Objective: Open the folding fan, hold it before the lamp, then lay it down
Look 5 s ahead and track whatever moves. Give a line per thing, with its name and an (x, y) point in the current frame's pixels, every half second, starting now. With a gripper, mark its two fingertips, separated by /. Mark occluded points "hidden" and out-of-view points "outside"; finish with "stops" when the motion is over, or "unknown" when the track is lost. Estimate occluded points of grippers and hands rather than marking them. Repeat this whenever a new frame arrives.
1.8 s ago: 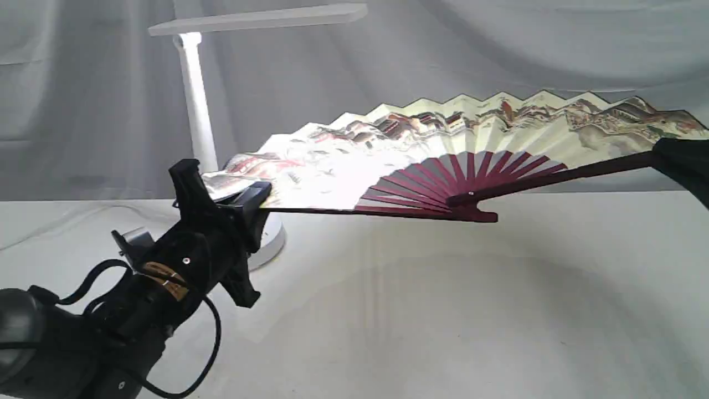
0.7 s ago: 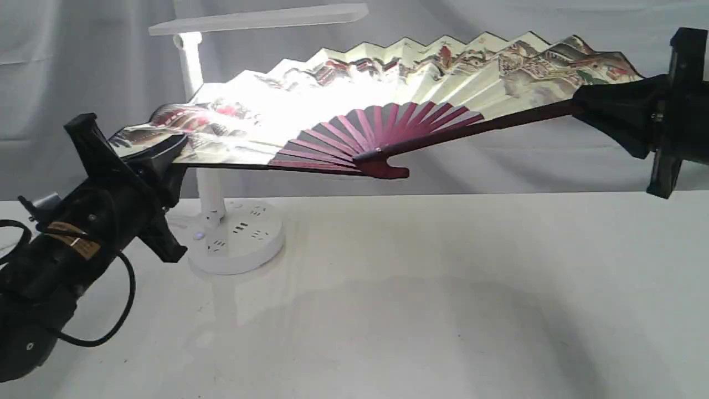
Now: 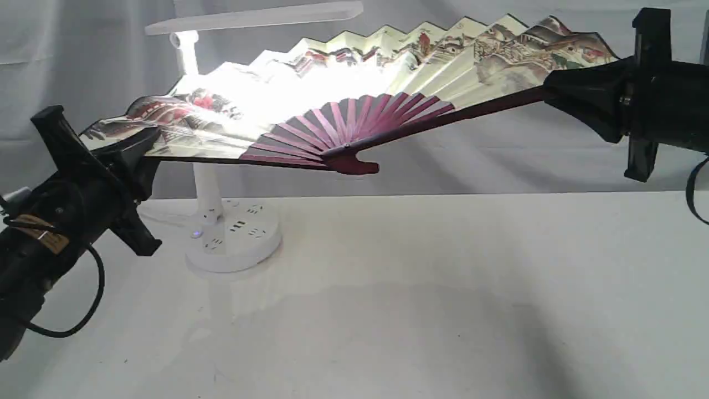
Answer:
painted folding fan: (348, 99) (341, 86) (339, 87) (338, 88) (338, 88) (338, 88) (338, 88) (338, 88) (338, 88) (337, 95) (335, 131)
robot's left gripper: (159, 133)/(157, 129) (152, 110)/(149, 106) (150, 106)/(147, 102) (146, 105)/(144, 102) (146, 105)/(143, 101) (146, 105)/(143, 101) (146, 105)/(143, 101) (146, 105)/(143, 101) (146, 105)/(143, 101) (150, 107)/(147, 103) (161, 130)/(159, 126)
robot's right gripper: (545, 84)/(546, 93) (543, 77)/(544, 88) (543, 76)/(543, 88) (543, 78)/(544, 90) (543, 78)/(544, 90) (543, 78)/(544, 90) (543, 78)/(544, 90) (543, 78)/(544, 90) (543, 78)/(544, 90) (543, 81)/(544, 93) (541, 122)/(543, 134)

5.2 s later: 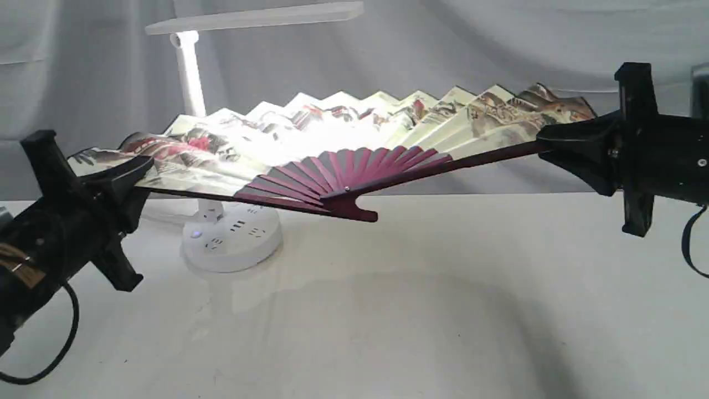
painted folding fan: (335, 151) (340, 181) (388, 186) (411, 204) (436, 221) (459, 244) (473, 257) (485, 263) (499, 276) (501, 279) (502, 282)
robot's left gripper: (150, 168)/(148, 164) (163, 184)/(161, 180) (204, 191)/(202, 187) (222, 205)/(222, 203) (256, 228)/(256, 226) (298, 238)/(298, 236) (311, 255)/(311, 253) (313, 257)/(311, 247) (307, 253)/(299, 219) (285, 245)/(278, 212) (295, 249)/(292, 215)
robot's right gripper: (542, 140)/(544, 151) (558, 177)/(561, 189) (610, 189)/(612, 201) (618, 197)/(620, 209) (636, 217)/(640, 229) (663, 263)/(666, 274) (665, 287)/(669, 298) (671, 294)/(675, 306) (684, 302)/(707, 344) (674, 271)/(695, 315) (691, 265)/outside

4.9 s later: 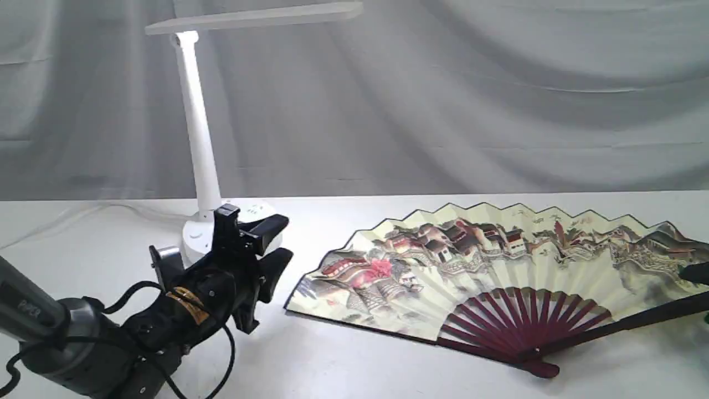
robot's left gripper: (291, 251)/(287, 217) (297, 254)/(300, 218) (257, 250)/(270, 216) (138, 170)/(138, 169) (42, 194)/(42, 194) (76, 291)/(76, 291) (64, 301)/(64, 301) (33, 309)/(33, 309) (26, 312)/(26, 312) (23, 309)/(23, 309) outside
robot's right gripper: (685, 271)/outside (682, 273)/(707, 312) (694, 246)/outside outside (661, 261)/(696, 270) (646, 294)/(678, 295) (689, 329)/outside (644, 330)/(667, 327) (660, 330)/(671, 328) (669, 328)/(669, 328) (680, 307)/(680, 307)

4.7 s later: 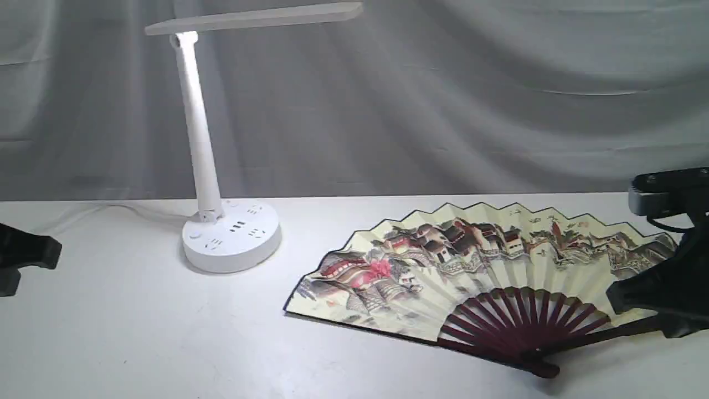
robot's left gripper: (11, 287)/(11, 287) outside outside outside outside outside outside outside outside outside outside
robot's right gripper: (669, 328)/(669, 328) (695, 280)/(695, 280) outside outside outside outside outside outside outside stops

